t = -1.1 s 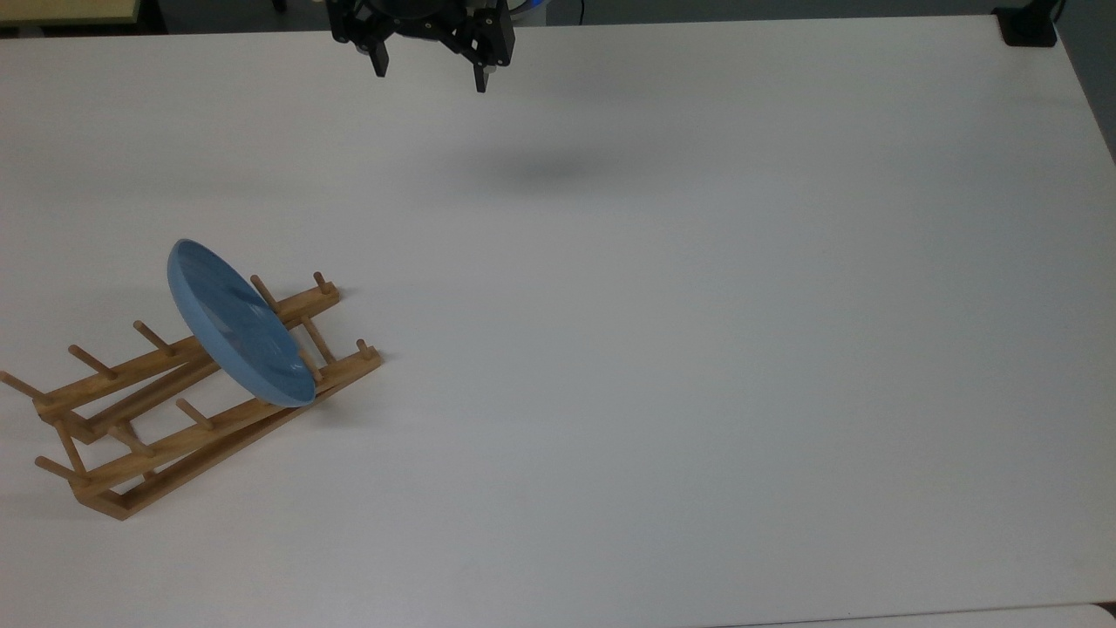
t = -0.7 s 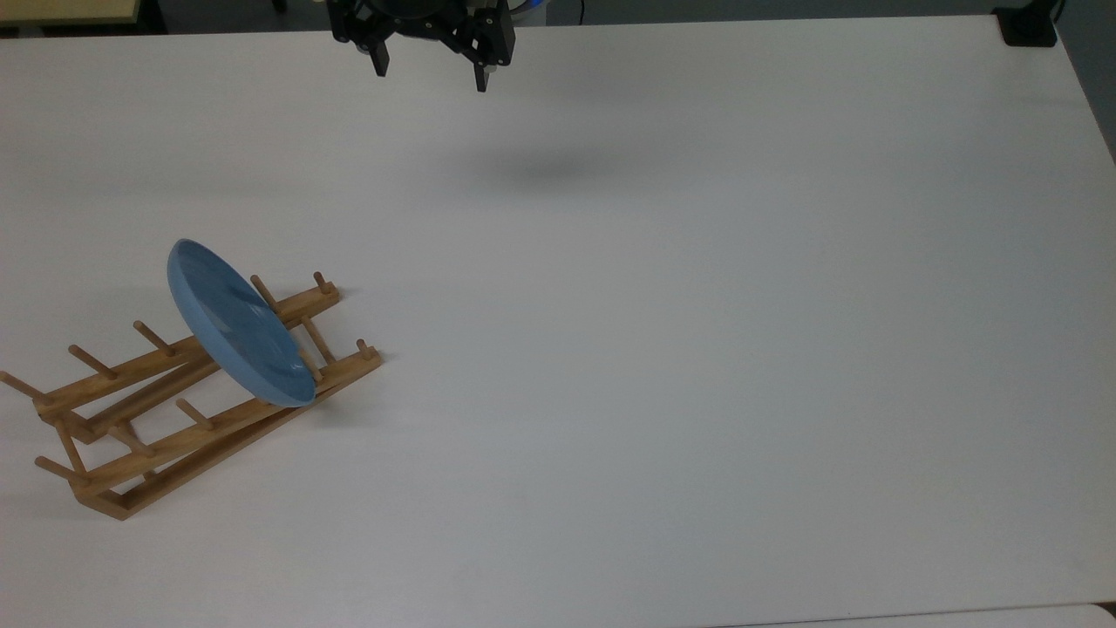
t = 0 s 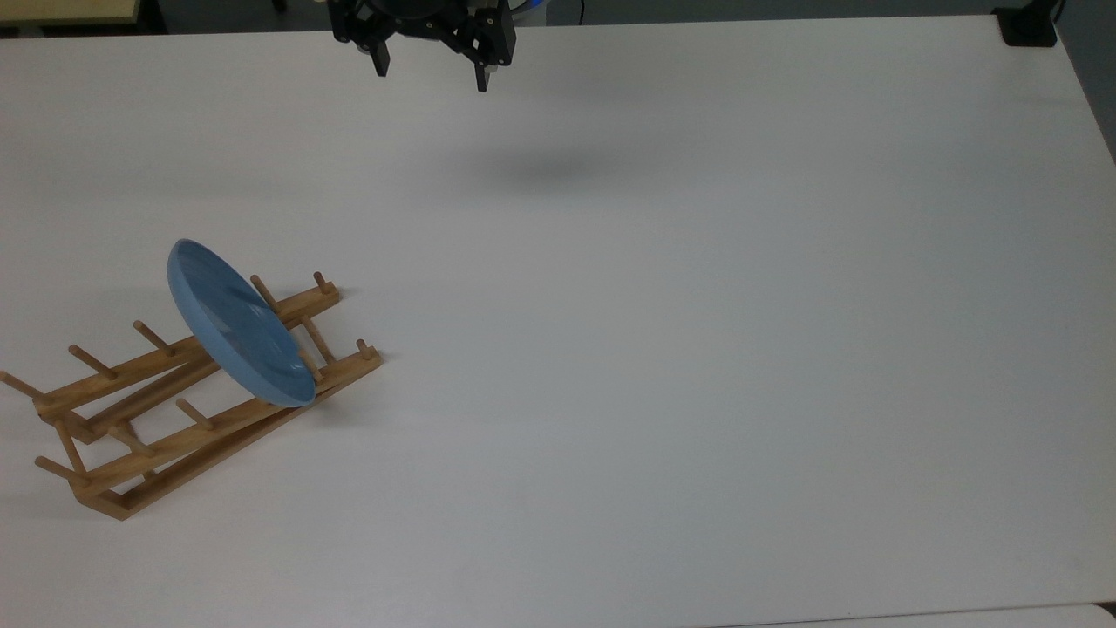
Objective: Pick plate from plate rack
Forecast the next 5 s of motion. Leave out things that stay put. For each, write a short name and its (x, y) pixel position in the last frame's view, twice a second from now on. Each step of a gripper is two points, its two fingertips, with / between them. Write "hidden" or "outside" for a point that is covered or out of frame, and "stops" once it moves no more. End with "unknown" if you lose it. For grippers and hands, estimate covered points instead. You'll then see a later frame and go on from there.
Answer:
blue plate: (242, 324) (242, 324) (242, 324) (242, 324) (242, 324) (242, 324) (242, 324) (239, 329) (234, 336) (225, 330) (206, 287)
gripper: (388, 68)/(480, 83) (382, 67)/(474, 83) (335, 77)/(433, 99) (245, 127)/(353, 148) (116, 178)/(231, 193) (144, 260)/(238, 267) (159, 291)/(222, 294) (147, 291)/(174, 292) (155, 292)/(165, 293) (138, 283)/(148, 284) (85, 231)/(96, 233)

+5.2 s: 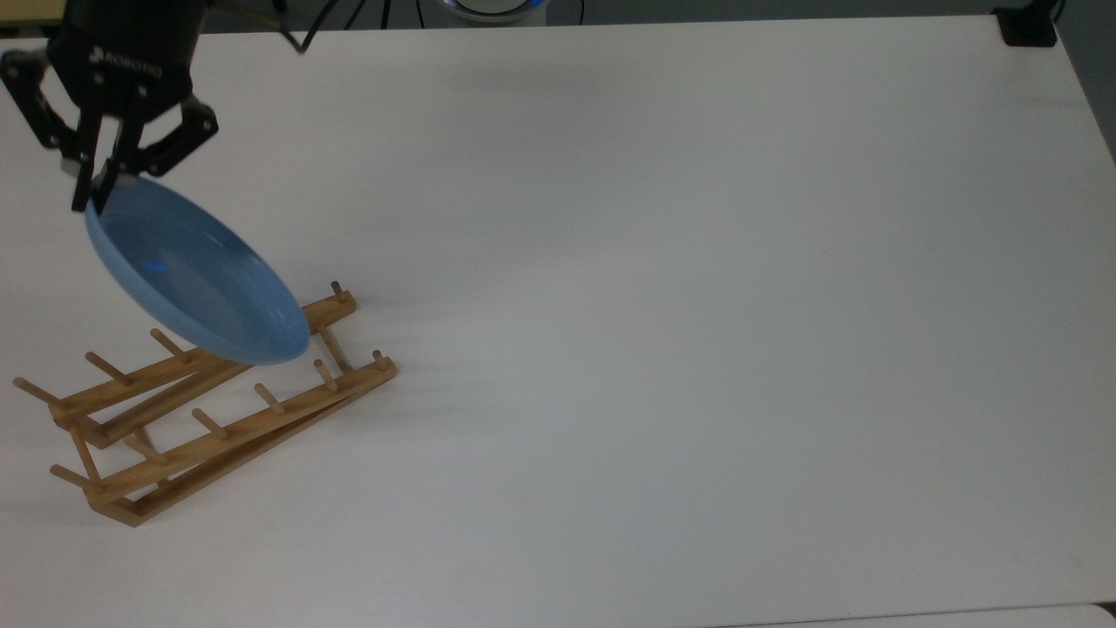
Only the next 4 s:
blue plate: (199, 269) (394, 187) (534, 166) (561, 178) (566, 186) (535, 206) (522, 210) stops
gripper: (79, 204)/(90, 206) (299, 148)/(308, 148) (448, 148)/(455, 147) (489, 198)/(495, 197) (489, 200)/(494, 198) (452, 221)/(457, 220) (418, 227)/(464, 215) (424, 192)/(502, 177) (395, 72)/(486, 72)

